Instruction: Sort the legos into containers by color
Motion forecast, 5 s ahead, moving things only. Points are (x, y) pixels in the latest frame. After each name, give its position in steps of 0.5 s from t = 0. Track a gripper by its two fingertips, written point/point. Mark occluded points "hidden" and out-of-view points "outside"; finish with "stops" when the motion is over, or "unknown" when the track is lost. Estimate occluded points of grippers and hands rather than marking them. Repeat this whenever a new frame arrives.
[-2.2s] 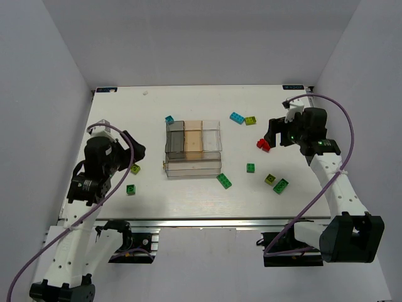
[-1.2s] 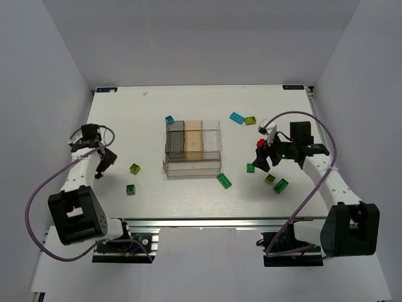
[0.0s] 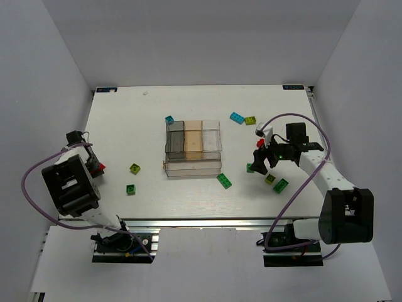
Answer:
red rectangular brick: (99, 169) (98, 165) (119, 146) (155, 131) (175, 139) (179, 144) stops
red rounded brick: (266, 146) (266, 146) hidden hidden hidden hidden (266, 146) (266, 147) (265, 148) (265, 149) (236, 139)
small red brick: (261, 143) (261, 143) (261, 143) (261, 143) hidden hidden (261, 143) (259, 142) (257, 140) (255, 138) (254, 137)
robot's left gripper: (99, 174)/(92, 161) (97, 170)/(93, 163) (114, 150)/(115, 143) (160, 131)/(164, 128) (172, 136)/(178, 134) (166, 127)/(179, 124) (153, 142)/(168, 139) (148, 146)/(163, 141) (148, 147)/(163, 142) (147, 148)/(162, 143) (150, 155)/(163, 149)
robot's right gripper: (250, 168)/(259, 155) (251, 165)/(260, 152) (254, 160)/(254, 159) (252, 156)/(252, 156) (250, 159)/(257, 151) (260, 141)/(269, 141) (269, 143)/(277, 144) (262, 146)/(275, 147) (261, 145)/(272, 147) (264, 149)/(271, 151) (243, 137)/(247, 134)

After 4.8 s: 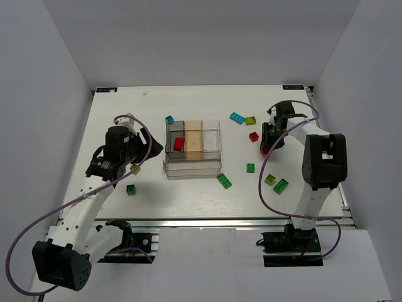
red rounded brick: (265, 149) (206, 128) (180, 132) (176, 134) (176, 134) (176, 134) (176, 134) (176, 134) (176, 134) hidden hidden
small red brick: (254, 137) (254, 137) hidden hidden (254, 137) (257, 135) (255, 134) hidden (231, 134) (207, 133) (206, 138)
robot's left gripper: (148, 151)/(162, 146) (151, 153)/(164, 148) (149, 153)/(162, 148) (160, 151)/(164, 149) (159, 154)/(169, 148) (149, 163)/(161, 157) (147, 167)/(159, 160) (153, 165)/(165, 159) (181, 149)/(189, 144) (203, 142)/(207, 139) (205, 135)/(208, 133)
robot's right gripper: (261, 149)/(268, 149) (206, 131)/(208, 126) (175, 132)/(179, 126) (185, 123)/(185, 123) (239, 129)/(254, 123) (244, 142)/(257, 134) (243, 141)/(253, 134) (240, 140)/(246, 135) (232, 140)/(232, 135) (211, 140)/(208, 133) (209, 145)/(206, 137)

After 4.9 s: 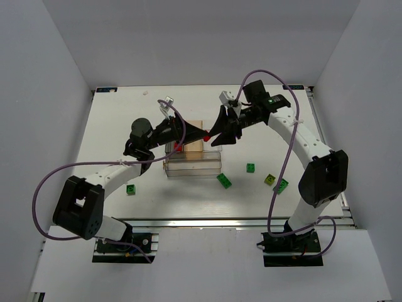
small red brick: (207, 137) (204, 139) (204, 137) (203, 137) (189, 128) (172, 133) (176, 136) stops
green square brick: (251, 168) (251, 168) (251, 168) (251, 168) (251, 168) (251, 168) (251, 168) (251, 168) (251, 168) (247, 165) (214, 133)
robot's left gripper: (205, 135)/(208, 134) (206, 136)/(208, 134) (207, 135)/(208, 134) (205, 135)/(207, 134) (192, 131)/(196, 128) (167, 133)/(174, 130) (165, 136)/(175, 133) (141, 153)/(155, 145) (131, 184)/(146, 173) (129, 190)/(145, 180) (127, 188)/(143, 178)
robot's right gripper: (210, 144)/(206, 137) (208, 146)/(204, 139) (207, 143)/(204, 136) (210, 141)/(206, 131) (220, 132)/(221, 123) (226, 141)/(229, 132) (233, 144)/(239, 136) (247, 156)/(256, 151) (246, 170)/(256, 168) (246, 167)/(253, 165) (211, 137)/(213, 131)

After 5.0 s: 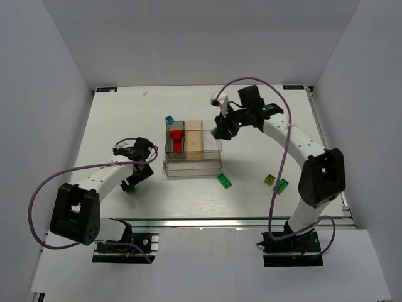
green square brick: (215, 133) (199, 142) (195, 142) (195, 142) (195, 142) (195, 142) (195, 141) (195, 141) (195, 141) hidden hidden
green square brick: (131, 189) (131, 189) (131, 189) hidden (184, 138) (191, 146) (192, 147) (190, 146) (190, 146) hidden hidden
long green brick: (224, 181) (224, 181) (224, 181) (224, 181) (224, 181) (224, 181) (224, 181) hidden (222, 177) (203, 160) (193, 148)
robot's left gripper: (127, 188)/(143, 178) (124, 193)/(140, 183) (126, 195)/(137, 187) (135, 182)/(141, 177) (172, 150)/(178, 147) (190, 143)/(197, 140) (187, 142)/(197, 138) (168, 139)/(180, 134) (159, 143)/(172, 137) (156, 148)/(169, 142) (151, 154)/(164, 148)
robot's right gripper: (214, 137)/(217, 131) (192, 139)/(197, 132) (203, 137)/(209, 128) (223, 152)/(228, 143) (227, 168)/(229, 165) (228, 182)/(237, 170) (220, 184)/(230, 171) (220, 182)/(227, 176) (226, 183)/(230, 178) (196, 159)/(198, 152) (187, 148)/(191, 142)

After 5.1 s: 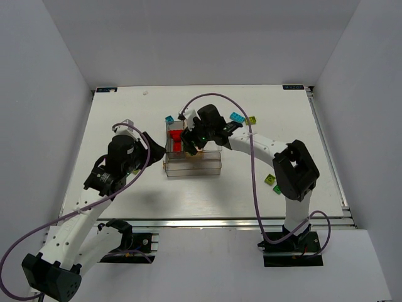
long green brick: (281, 186) (281, 186) (281, 186) (281, 186) (281, 186) (281, 188) (265, 175) (212, 133) (187, 131) (191, 139) (192, 140)
robot's left gripper: (151, 155)/(164, 149) (149, 159)/(162, 152) (141, 165)/(152, 159) (139, 168)/(151, 160) (139, 169)/(151, 161) (140, 171)/(151, 163) (141, 174)/(153, 167) (142, 176)/(154, 167) (136, 177)/(151, 164) (132, 174)/(145, 162) (130, 178)/(142, 167)
robot's right gripper: (185, 149)/(193, 138) (223, 134)/(223, 134) (262, 181)/(271, 168) (287, 197)/(283, 180) (286, 191)/(281, 175) (283, 195)/(278, 183) (279, 184)/(277, 177) (213, 140)/(213, 134) (185, 135)/(188, 131) (189, 137)/(197, 127) (231, 125)/(241, 119)

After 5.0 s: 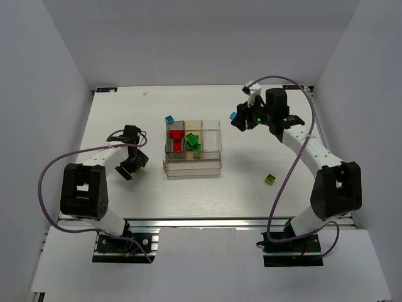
lime square brick: hidden (137, 167) (170, 121) (207, 129) (207, 147) stops
lime square brick: (270, 179) (270, 179) (270, 179) (270, 179) (270, 179) hidden hidden hidden (213, 143) stops
robot's left gripper: (130, 178)/(142, 167) (134, 170)/(139, 165) (166, 128)/(172, 125) (209, 127)/(214, 127) (203, 136)/(213, 136) (186, 125)/(198, 124) (162, 144)/(176, 141) (148, 162)/(162, 155) (146, 165)/(160, 157) stops
robot's right gripper: (231, 123)/(239, 117) (245, 134)/(247, 133) (259, 143)/(263, 142) (260, 155)/(272, 151) (264, 160)/(276, 151) (266, 184)/(273, 173) (266, 181)/(270, 176) (225, 131)/(228, 126) (211, 136)/(217, 128) (241, 119)/(245, 117) (249, 127)/(258, 116)

